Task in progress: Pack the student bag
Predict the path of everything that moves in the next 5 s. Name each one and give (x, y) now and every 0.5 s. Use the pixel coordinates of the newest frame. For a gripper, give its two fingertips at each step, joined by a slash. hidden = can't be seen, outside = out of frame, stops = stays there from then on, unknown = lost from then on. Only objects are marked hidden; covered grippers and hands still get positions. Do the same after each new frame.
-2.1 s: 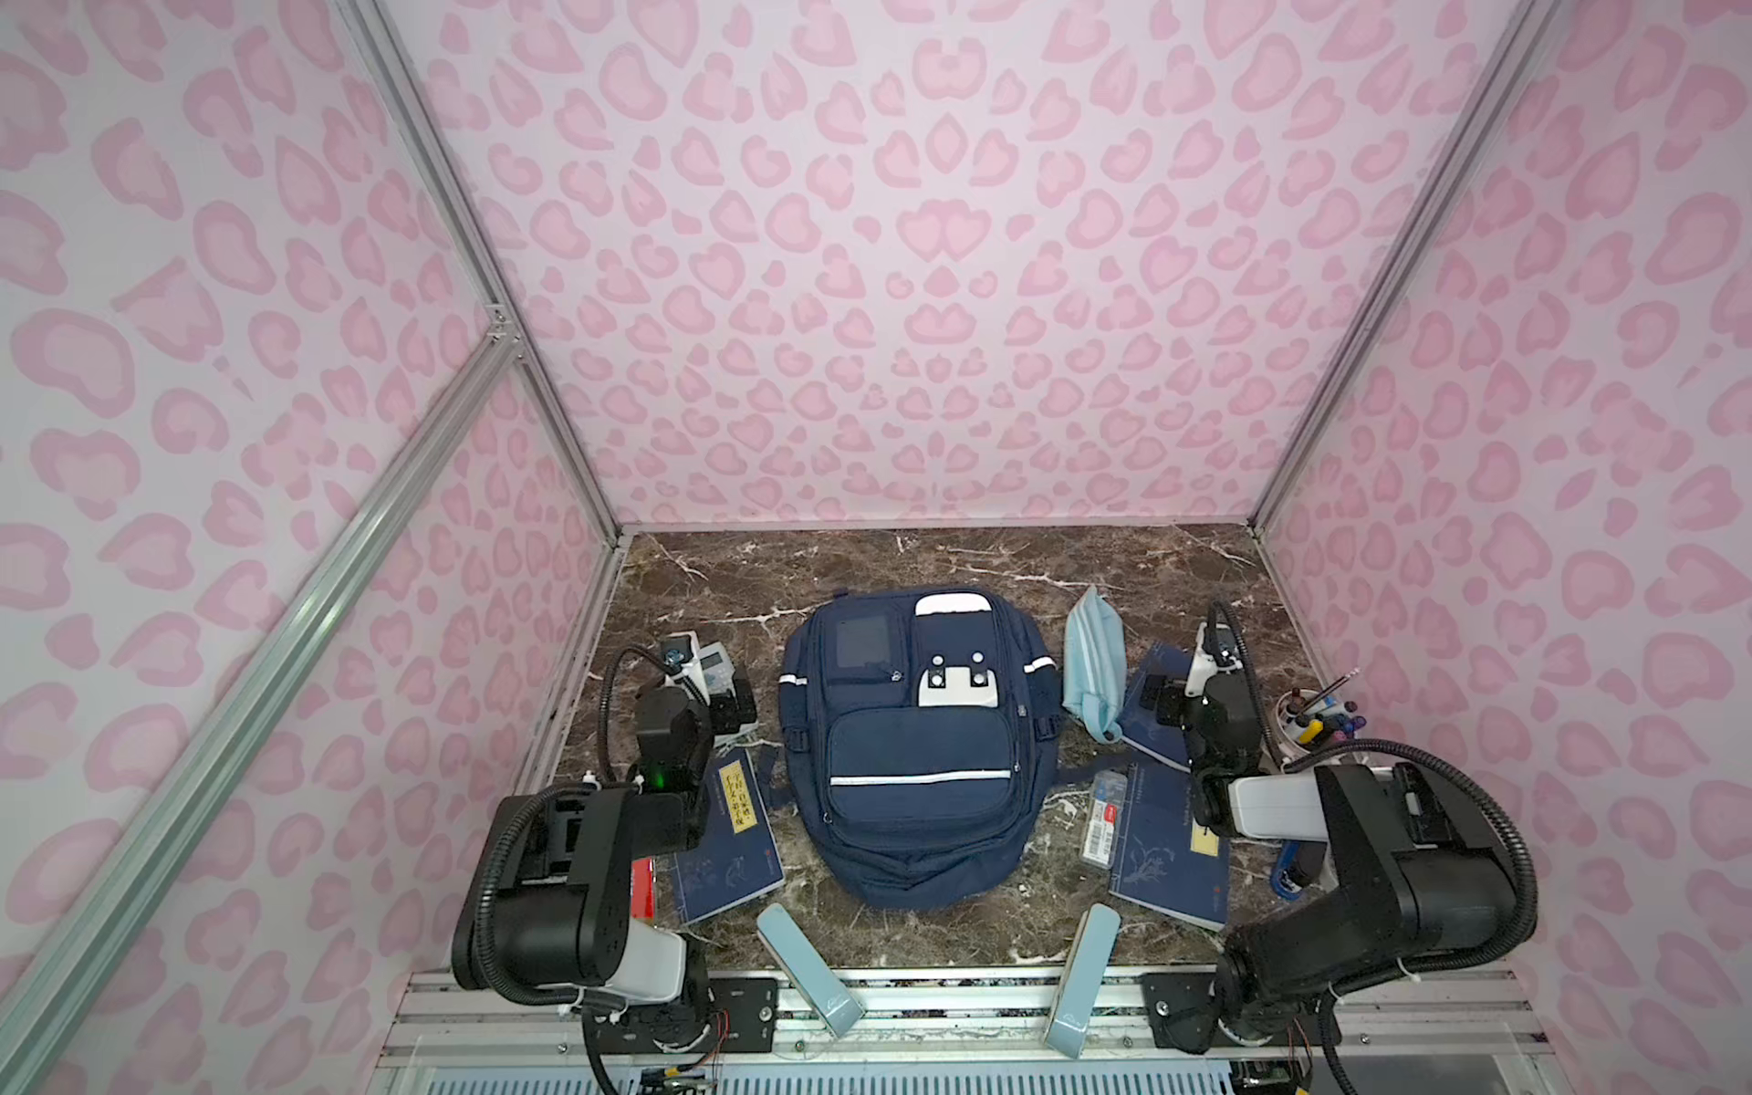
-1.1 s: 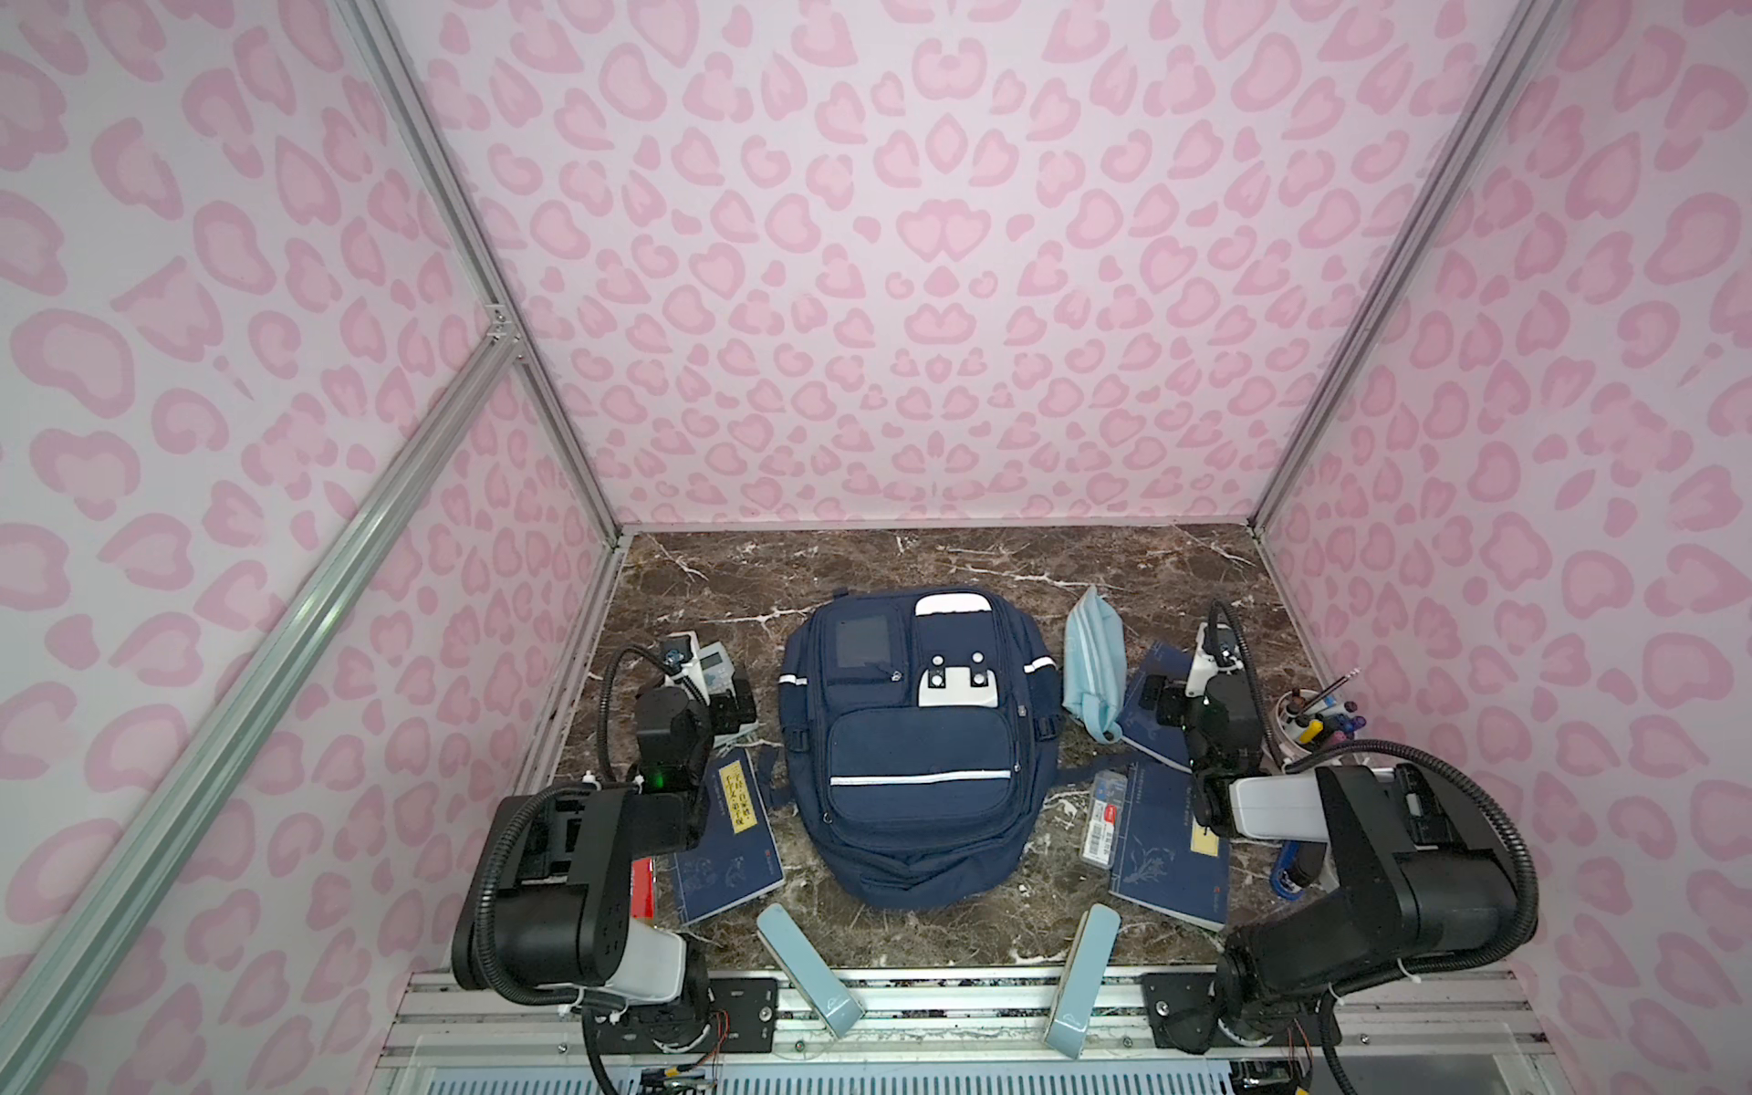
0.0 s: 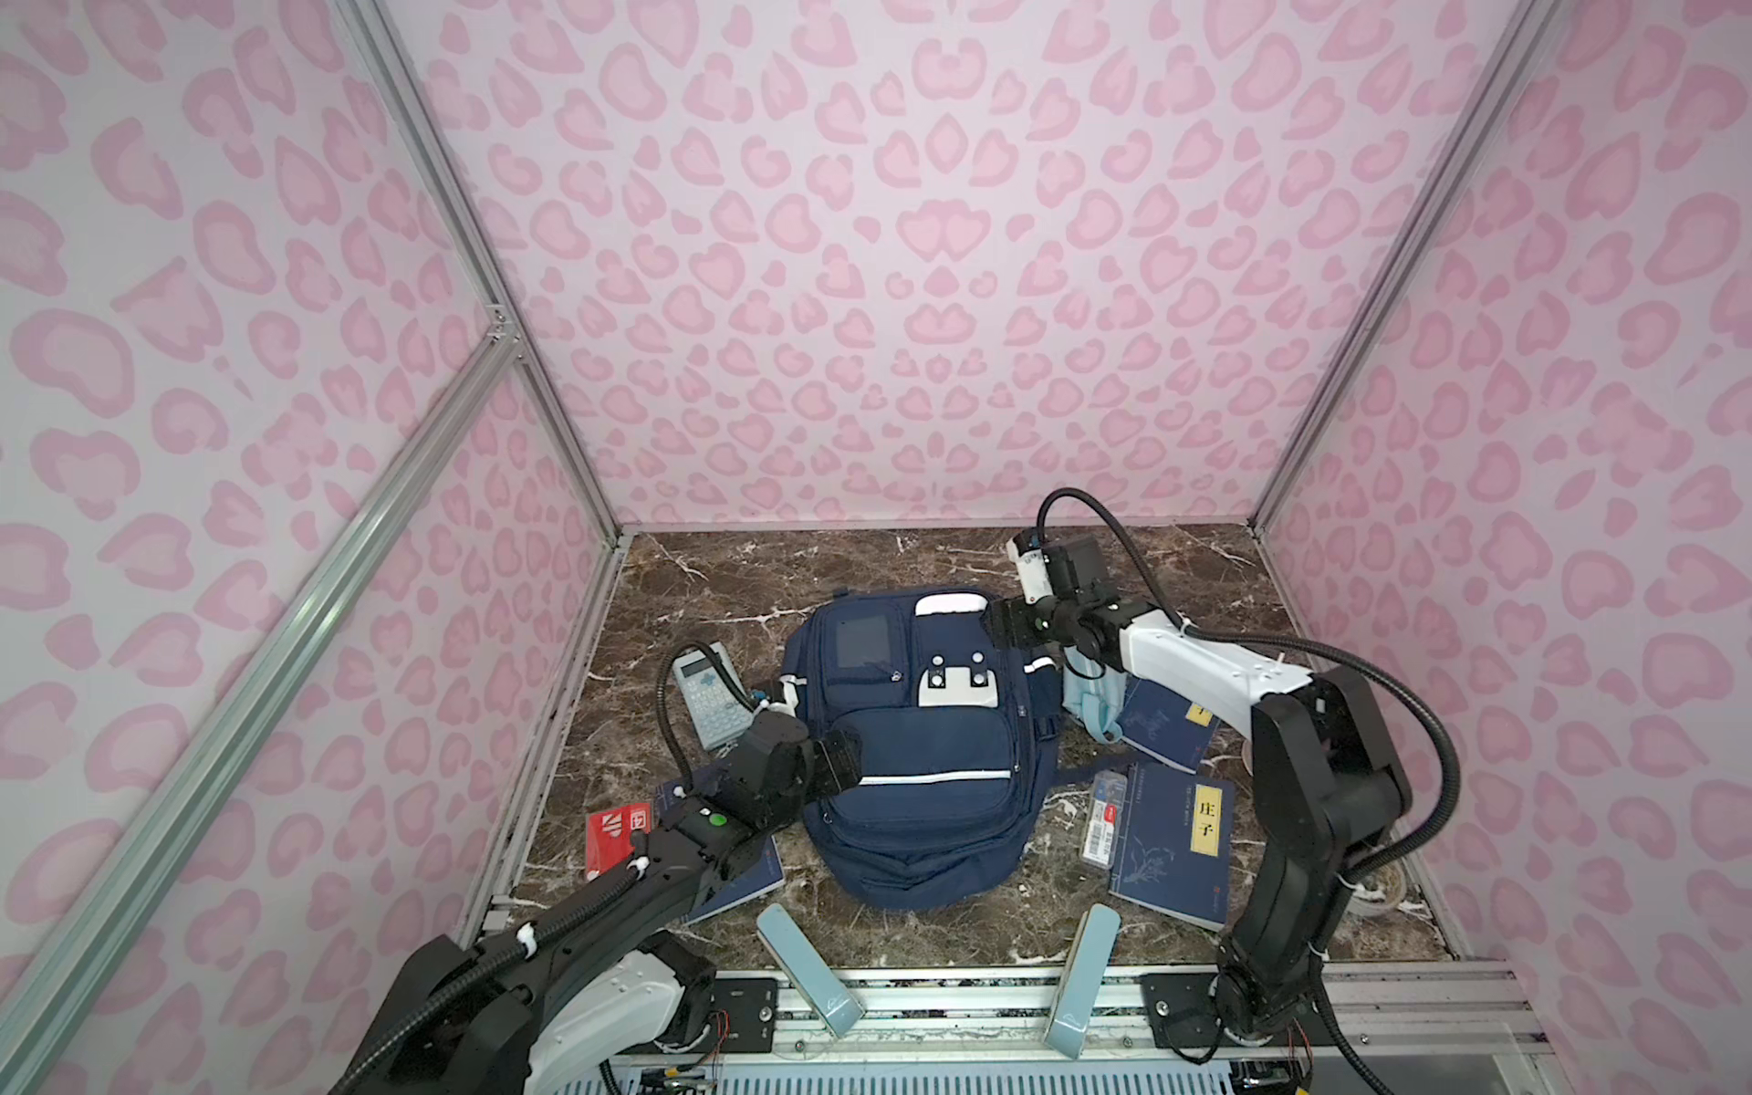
navy blue backpack: (920, 745) (927, 734) (935, 725) (943, 723) (946, 703) (936, 670) (923, 660) (924, 659) (921, 655) (911, 651) (905, 648)
robot's left gripper: (809, 754)/(858, 738) (846, 726)/(876, 715) (870, 637)/(894, 627) (834, 729)/(893, 710) (853, 713)/(873, 706) (854, 642)/(860, 640) (836, 600)/(854, 593) (821, 688)/(861, 676) (820, 731)/(846, 718) (800, 668)/(828, 654) (795, 743)/(833, 726)
robot's right gripper: (979, 618)/(1026, 607) (996, 610)/(1005, 609) (1010, 635)/(1024, 633) (995, 644)/(1027, 641) (1007, 636)/(1031, 635) (1011, 639)/(1036, 638) (992, 674)/(1029, 669) (982, 751)/(1014, 719) (929, 787)/(951, 762) (956, 777)/(982, 735) (954, 764)/(967, 732)

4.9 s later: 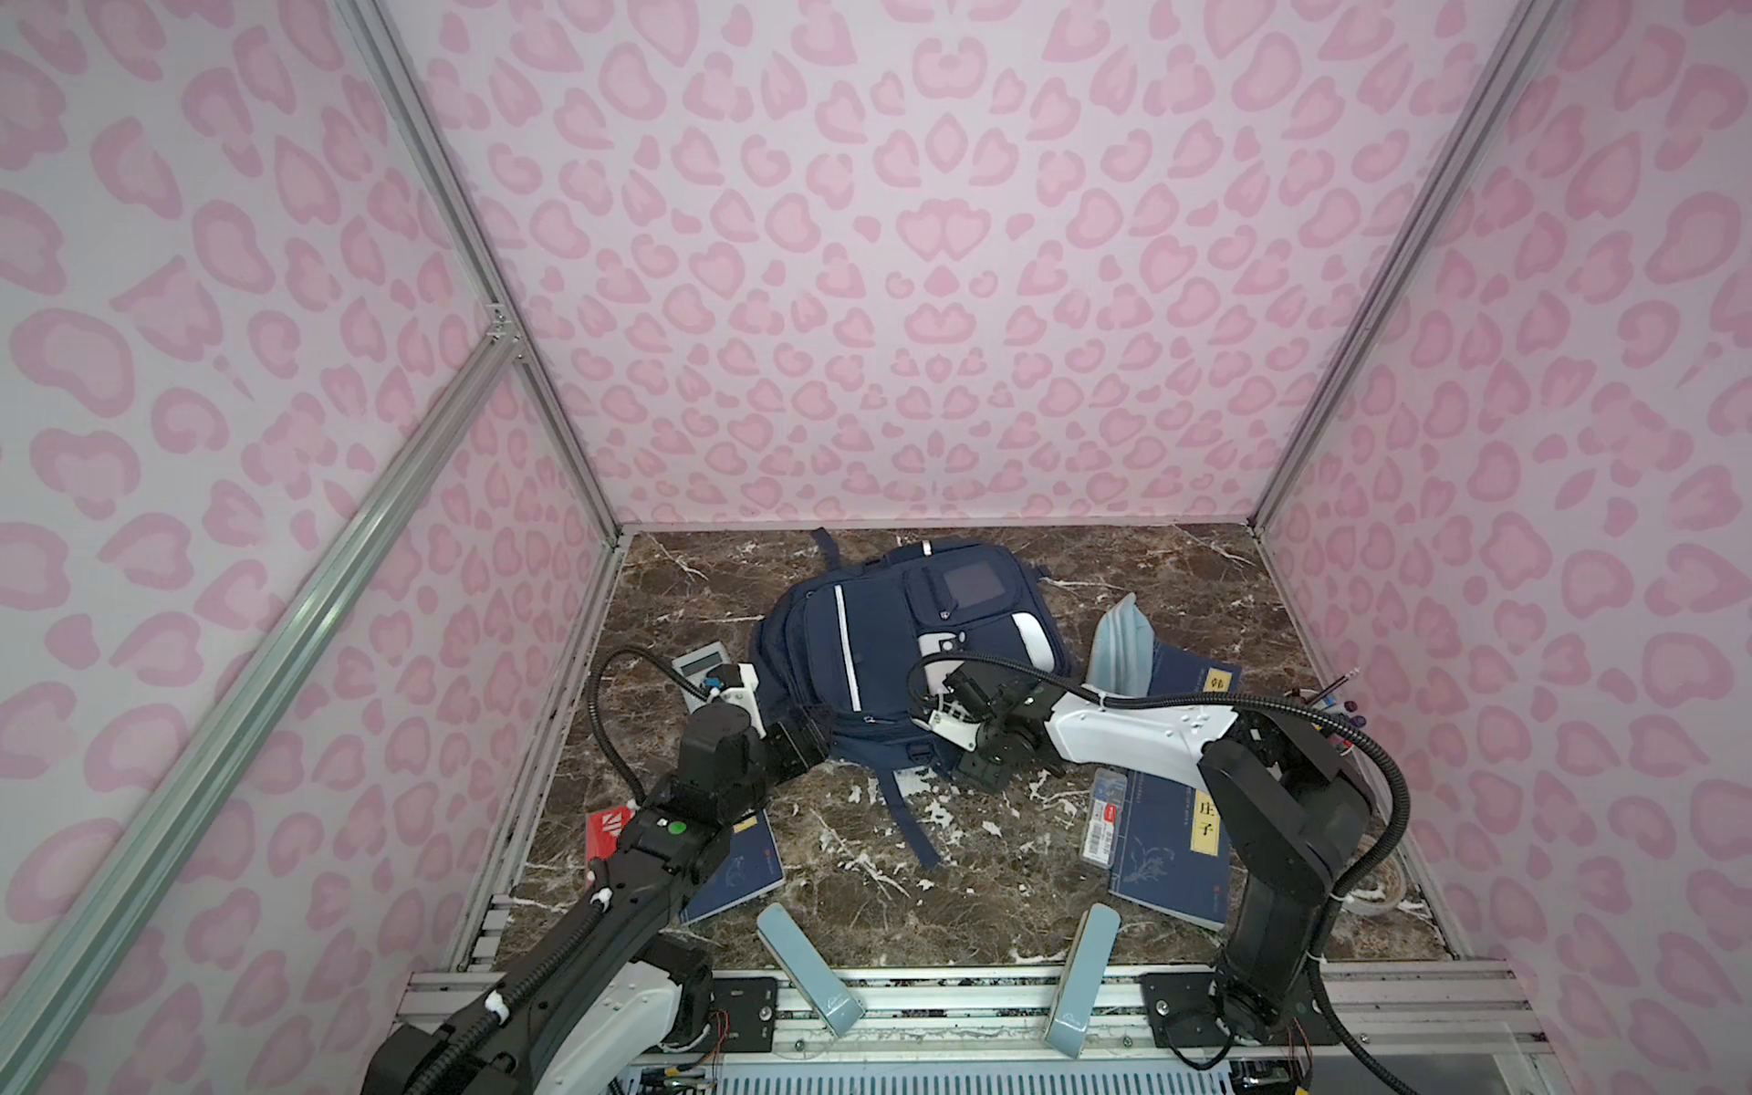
robot's left gripper: (792, 730)/(832, 711) (846, 771)/(880, 768) (871, 757)/(899, 760) (890, 754)/(900, 755) (867, 748)/(869, 748) (840, 756)/(843, 756) (876, 769)/(879, 769) (887, 769)/(889, 769) (810, 724)/(813, 723) (888, 771)/(891, 770) (904, 764)/(907, 764)
robot's right gripper: (960, 776)/(978, 734) (933, 739)/(934, 739) (936, 745)/(936, 744) (931, 749)/(931, 748) (941, 742)/(941, 742) (963, 721)/(965, 717) (904, 775)/(922, 713) (904, 747)/(905, 747) (946, 723)/(946, 723) (929, 744)/(942, 705) (908, 744)/(910, 737)

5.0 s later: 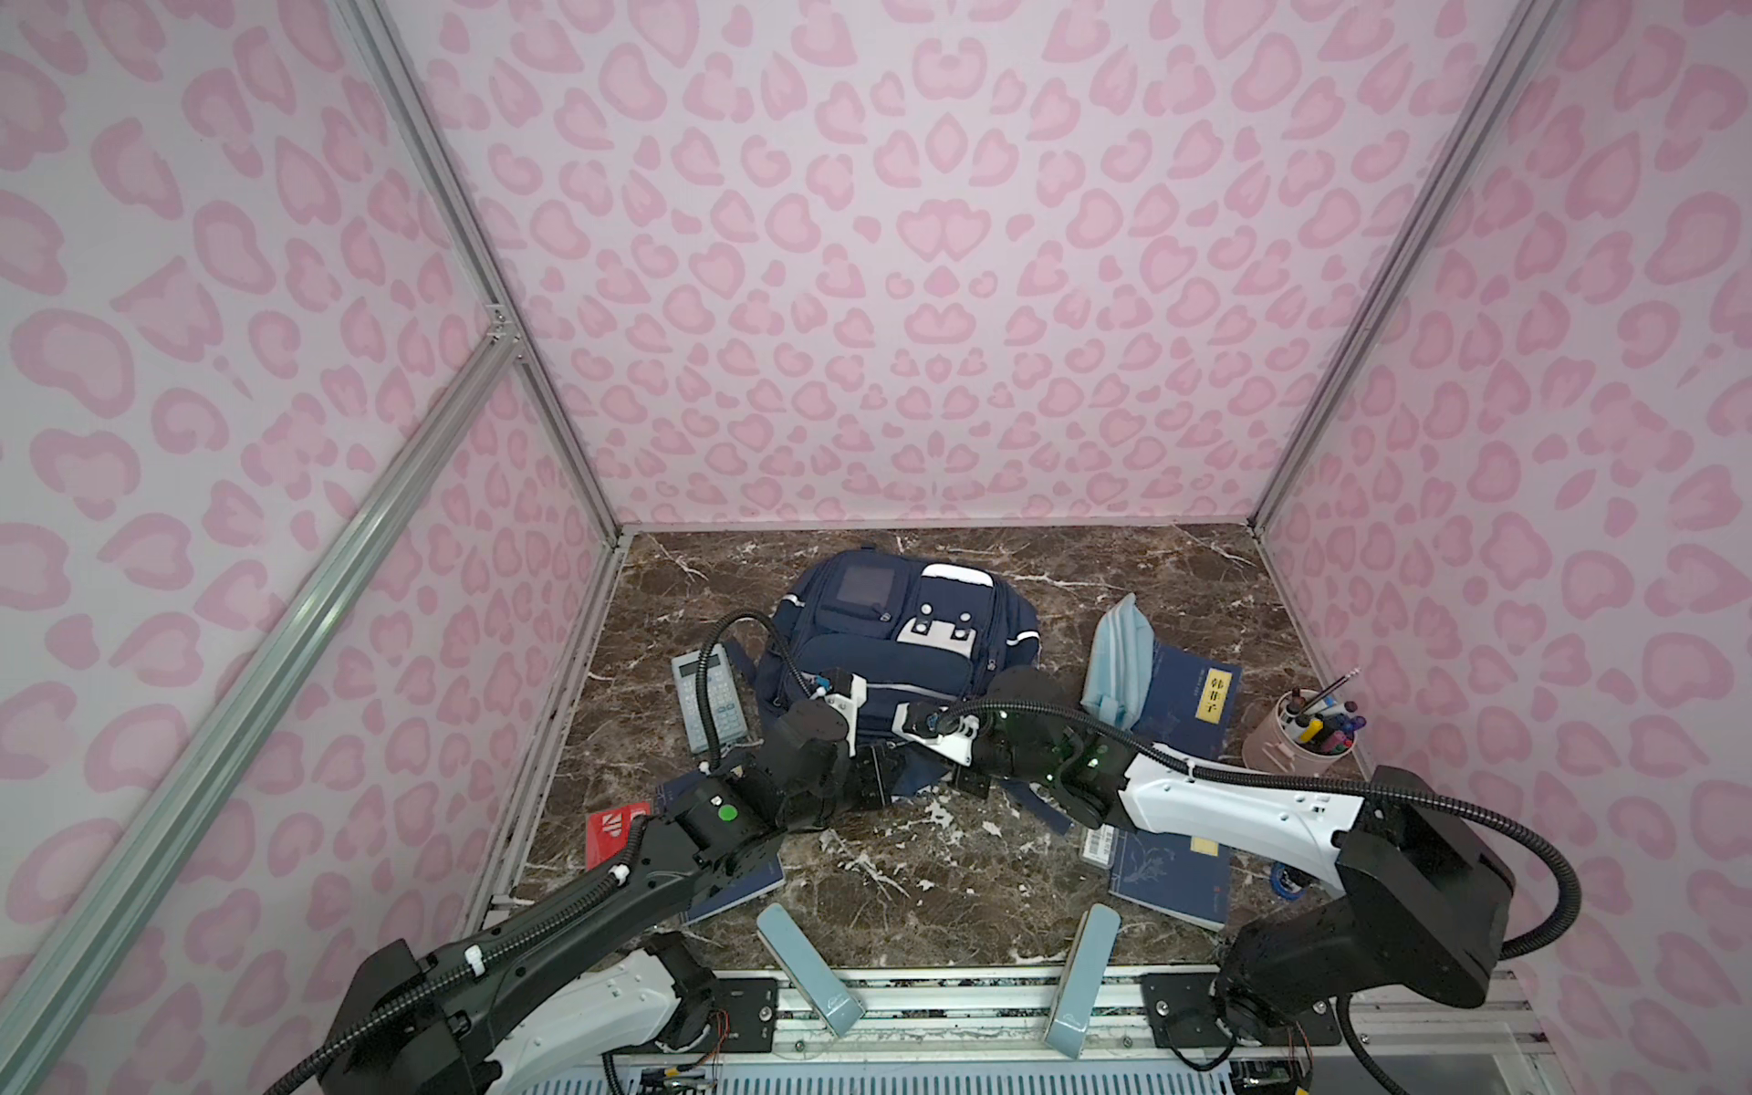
robot's left gripper: (904, 764)/(907, 764) (825, 735)/(827, 734) (890, 767)/(893, 767) (905, 781)/(908, 781) (880, 777)/(882, 776) (788, 729)/(791, 728) (799, 704)/(803, 703) (744, 698)/(809, 677) (915, 726)/(968, 749) (1099, 779)/(1137, 797) (1152, 815)/(1176, 826)
robot's right gripper: (908, 744)/(910, 737) (971, 725)/(971, 723) (953, 735)/(973, 691) (911, 777)/(923, 736) (928, 774)/(928, 772) (960, 765)/(960, 764) (968, 756)/(969, 755) (952, 788)/(986, 726) (1081, 692)/(1145, 700) (1140, 768)/(1204, 803) (1174, 789)/(1225, 824)

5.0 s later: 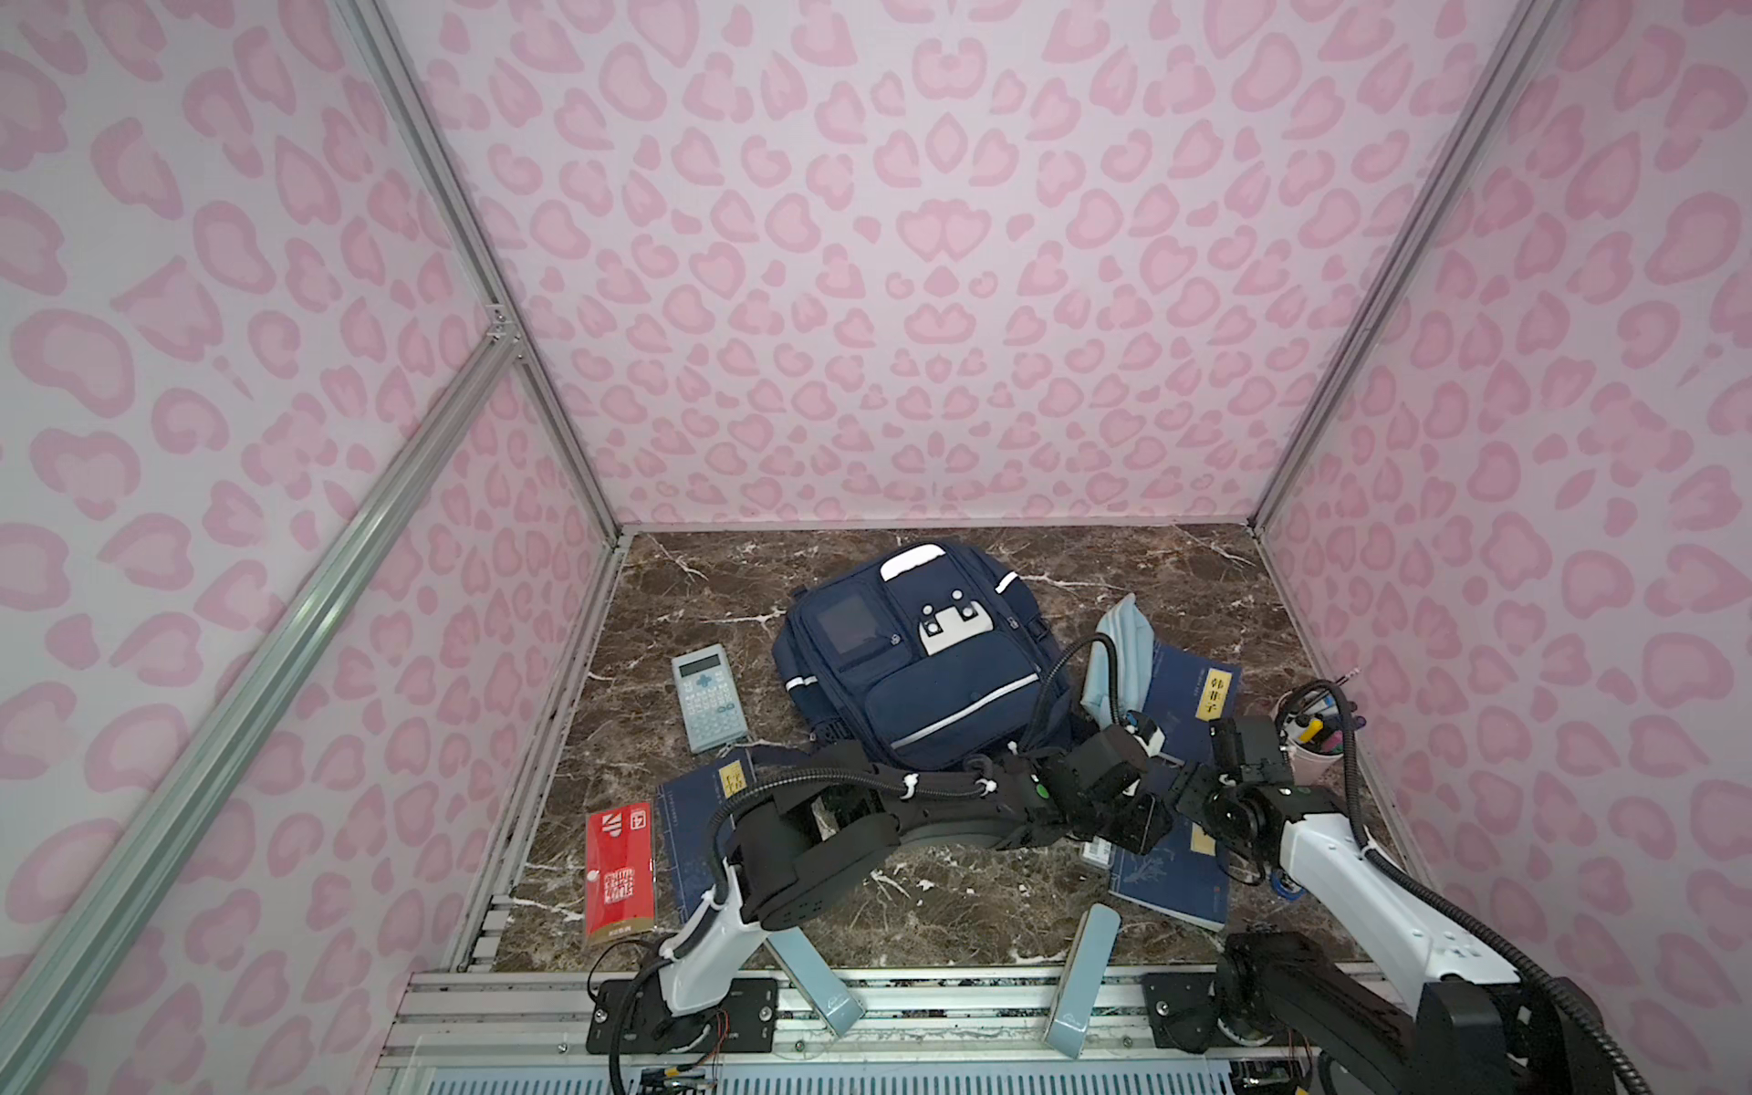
blue book with two-character yellow label: (1172, 840) (1161, 827) (1161, 827) (1166, 824) (1172, 823) (1174, 815) (1170, 799) (1165, 791) (1161, 816) (1166, 808) (1122, 750)
small clear case with red label: (1103, 819) (1079, 810) hidden hidden hidden (1057, 808) stops
robot's left gripper: (1152, 815)/(1176, 826) (1126, 803)/(1149, 812) (1105, 793)/(1148, 809) (1124, 792)/(1156, 800) (1127, 801)/(1160, 807) (1123, 800)/(1156, 805) (1126, 796)/(1173, 800) (1144, 800)/(1173, 798) (1146, 801)/(1169, 800) (1166, 786)/(1171, 786) (1108, 737)/(1112, 737)
robot's right gripper: (1174, 789)/(1225, 824) (1182, 789)/(1202, 802) (1179, 790)/(1207, 809) (1203, 797)/(1203, 797) (1187, 784)/(1201, 795) (1190, 757)/(1191, 757) (1184, 729)/(1184, 729) (1174, 738)/(1174, 738) (1196, 784)/(1197, 785) (1184, 763)/(1214, 801) (1145, 722)/(1165, 742)

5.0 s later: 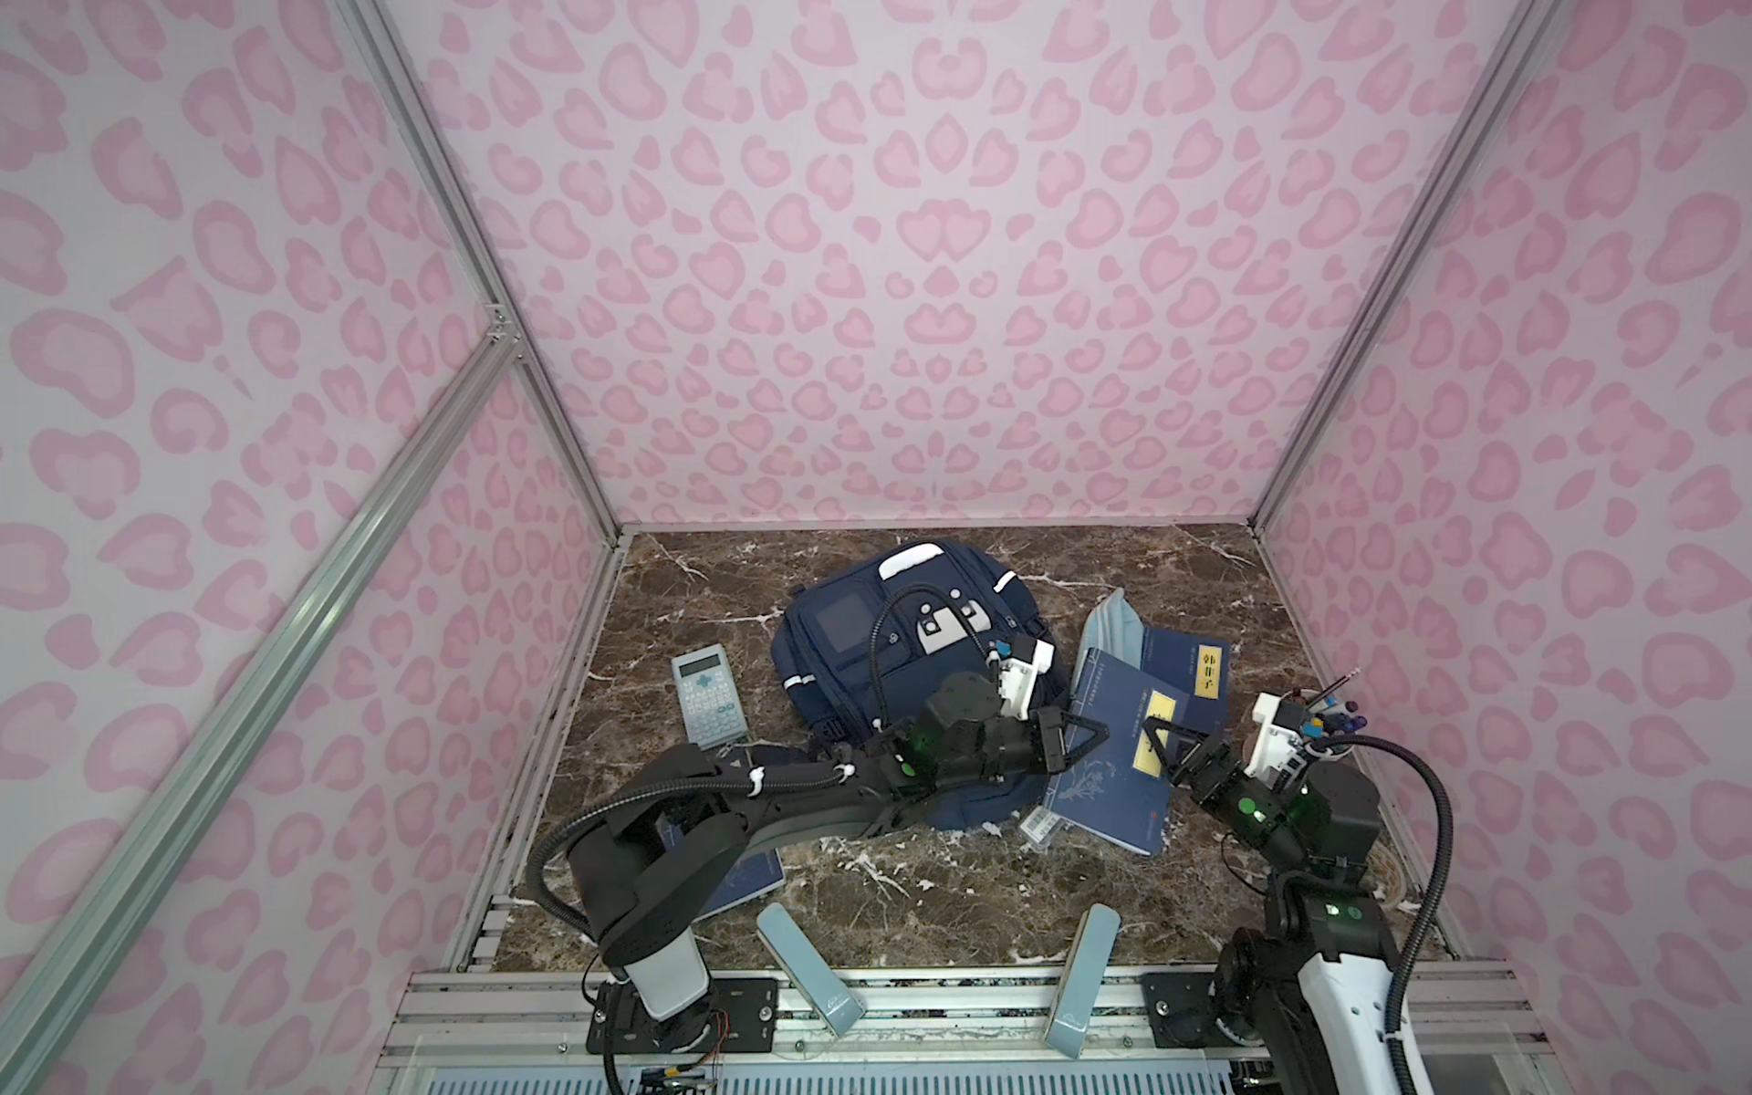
blue book with two-character yellow label: (1122, 750) (1067, 725) (1061, 718) (1136, 706) (1133, 731) (1084, 758) (1002, 720) hidden hidden hidden hidden
robot's left gripper: (1108, 737)/(1112, 737) (1056, 716)/(1059, 716) (1014, 708)/(1044, 707) (943, 713)/(988, 733) (958, 710)/(1006, 743) (961, 673)/(964, 674) (942, 638)/(945, 639) (946, 635)/(948, 636) (940, 632)/(943, 633) (916, 646)/(953, 650) (741, 736)/(793, 702)
robot's right gripper: (1145, 722)/(1165, 742) (1068, 708)/(1080, 710) (1065, 695)/(1066, 695) (1150, 680)/(1152, 681) (1150, 704)/(1152, 705) (1101, 731)/(1103, 733) (995, 684)/(997, 686) (913, 644)/(917, 650) (933, 677)/(961, 692) (981, 723)/(1019, 725) (883, 769)/(939, 748)

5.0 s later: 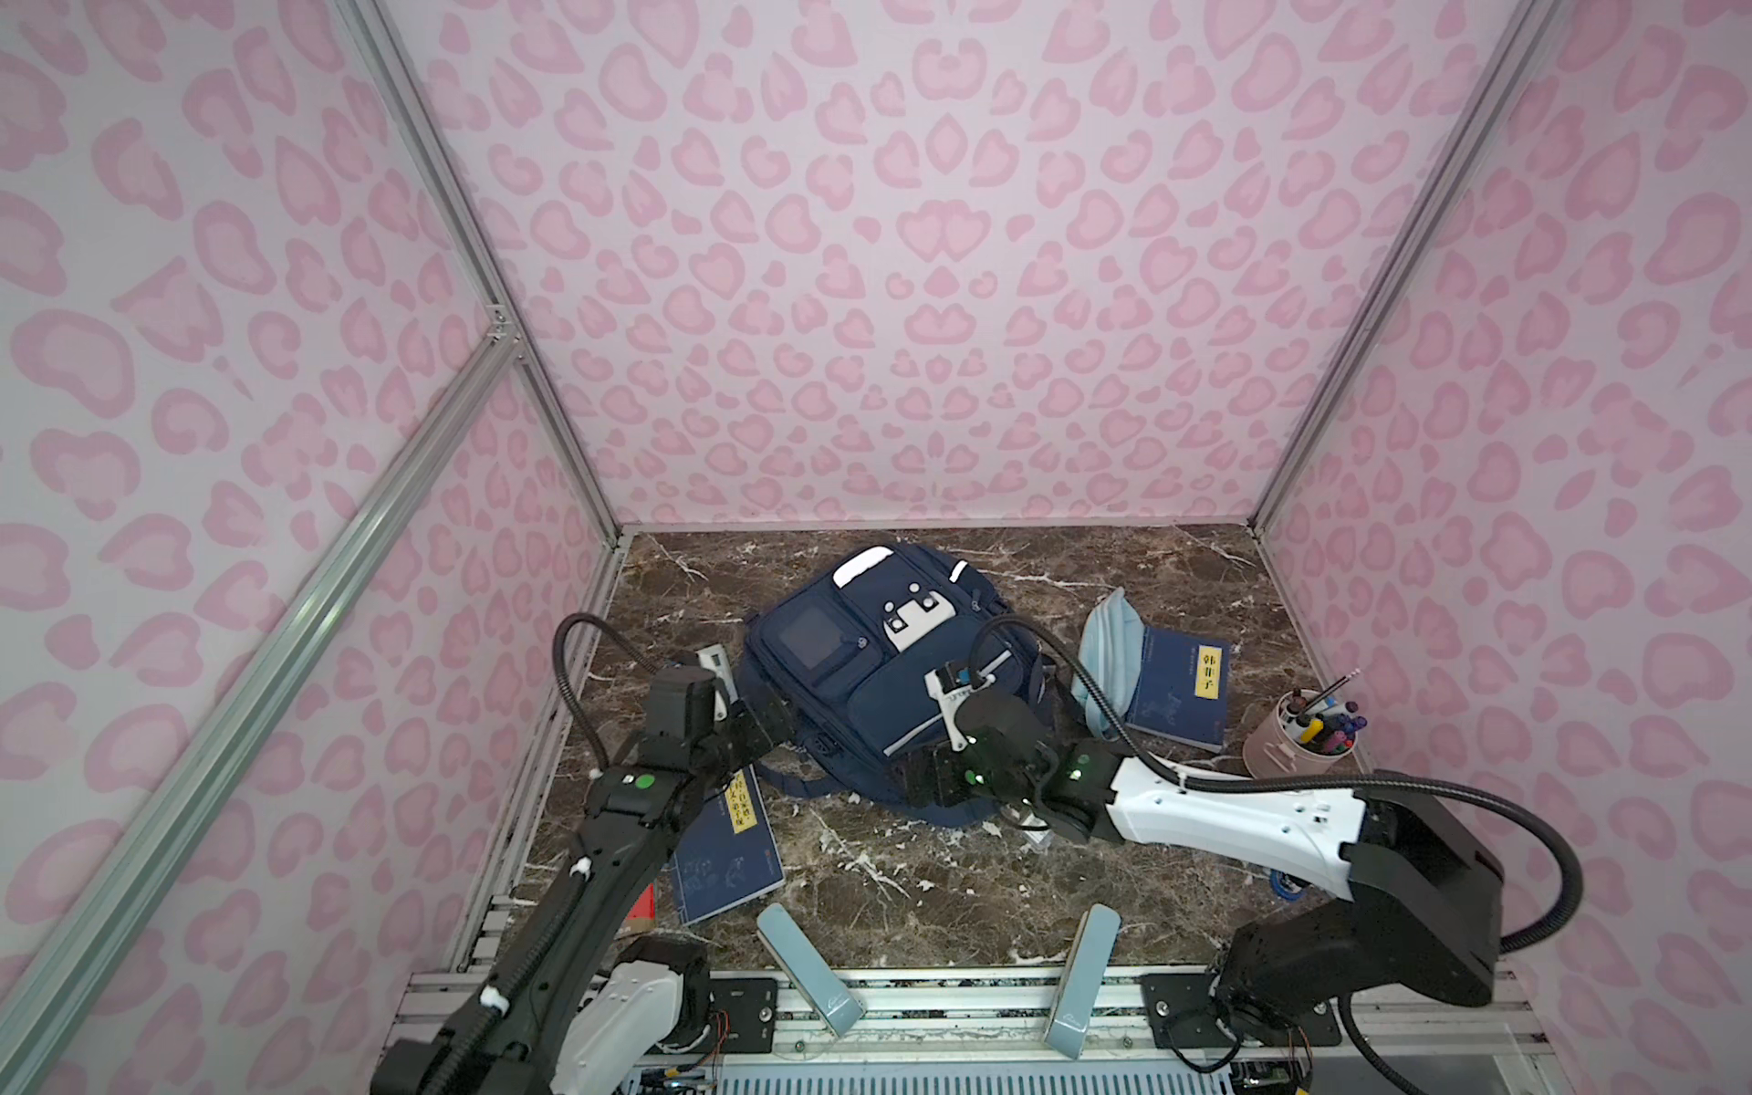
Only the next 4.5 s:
blue book with long yellow label: (720, 835) (720, 835) (720, 835) (723, 832) (802, 739) (893, 718) (924, 722) (950, 719) (973, 714) (997, 710)
robot's left gripper: (741, 736)/(793, 702) (666, 833)/(705, 775) (672, 828)/(703, 780) (687, 808)/(715, 764) (738, 711)/(769, 698) (847, 711)/(874, 716) (877, 710)/(898, 711) (885, 712)/(907, 716) (905, 710)/(907, 710) (899, 683)/(936, 687)
robot's right gripper: (883, 769)/(939, 748) (755, 828)/(791, 807) (735, 814)/(759, 805) (745, 797)/(747, 797) (824, 706)/(825, 706) (936, 696)/(937, 696) (958, 702)/(959, 702) (961, 705)/(961, 705) (950, 713)/(960, 711) (1003, 699)/(1004, 699)

